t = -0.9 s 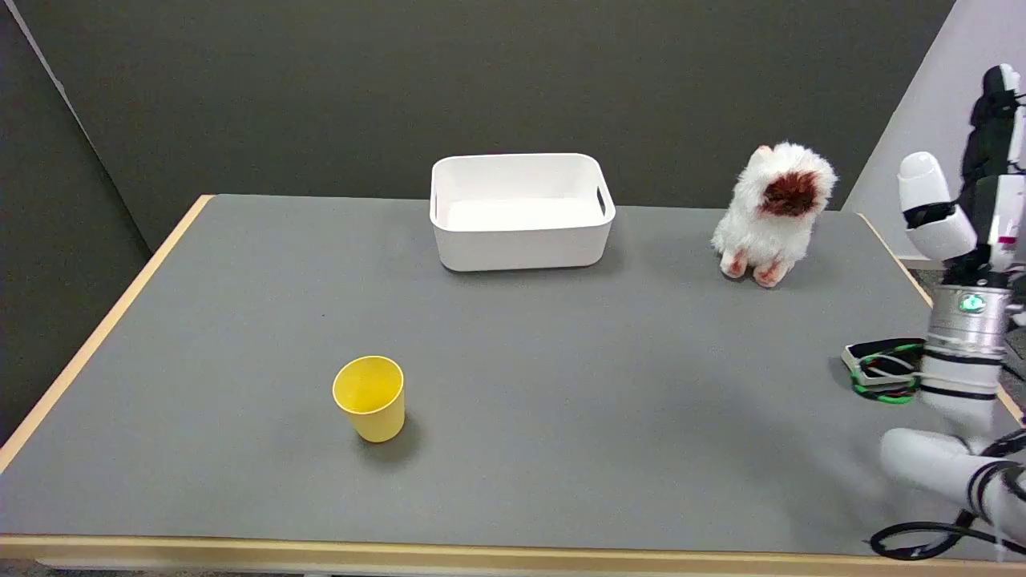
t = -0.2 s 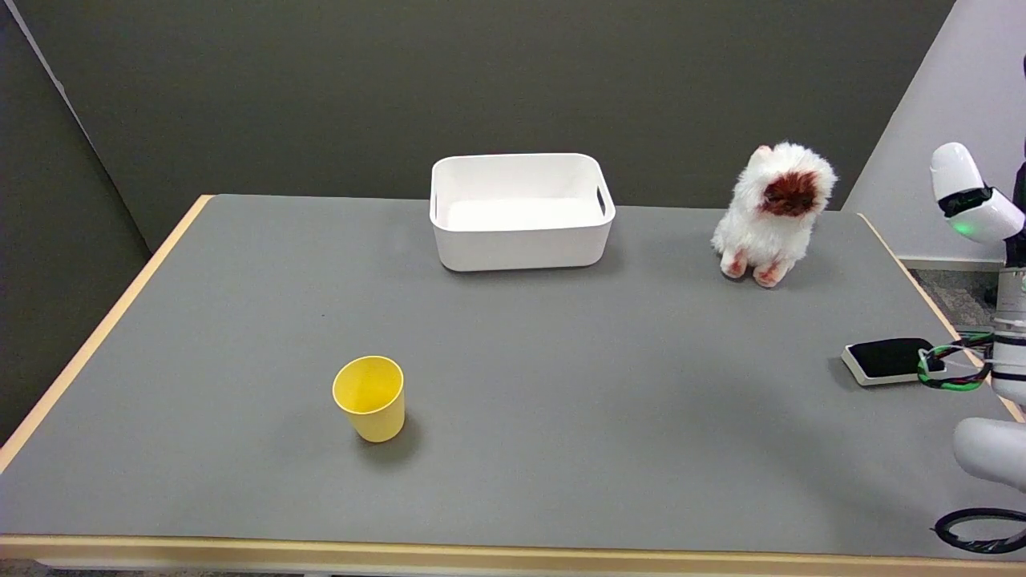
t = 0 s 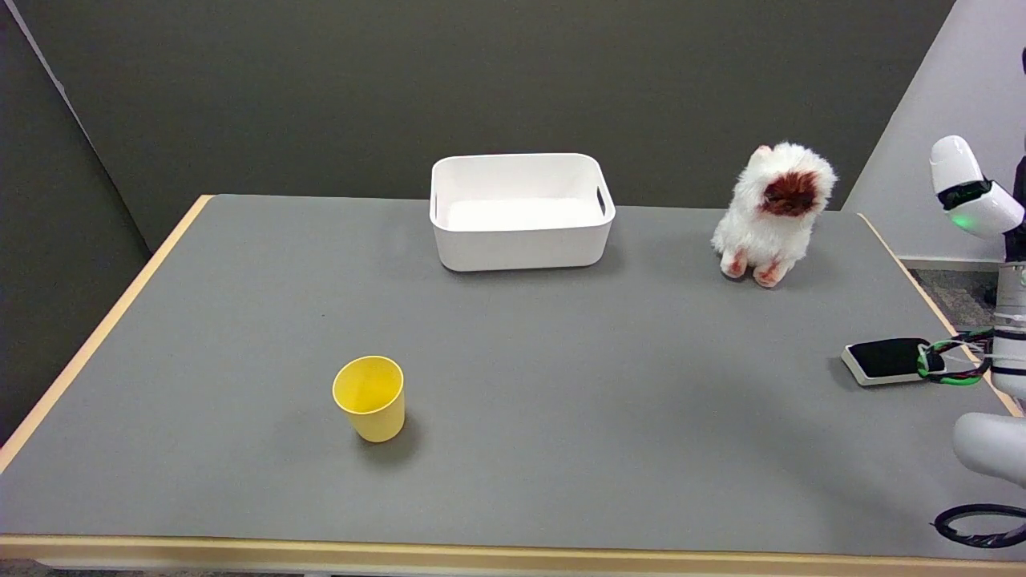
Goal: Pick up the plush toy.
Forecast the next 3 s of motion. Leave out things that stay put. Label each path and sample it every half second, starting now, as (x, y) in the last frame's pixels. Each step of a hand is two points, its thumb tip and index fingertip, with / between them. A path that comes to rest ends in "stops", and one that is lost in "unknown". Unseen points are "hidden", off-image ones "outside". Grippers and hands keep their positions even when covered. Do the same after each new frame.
white plush toy: (773, 213) (773, 213) (773, 213) (772, 213) (763, 216) (753, 230) (739, 223)
robot hand: (951, 141)/(1024, 53) (874, 134)/(933, 56) (793, 134)/(833, 71) (757, 155)/(791, 102) (732, 190)/(761, 143) (719, 222)/(749, 170) (709, 207)/(739, 155)

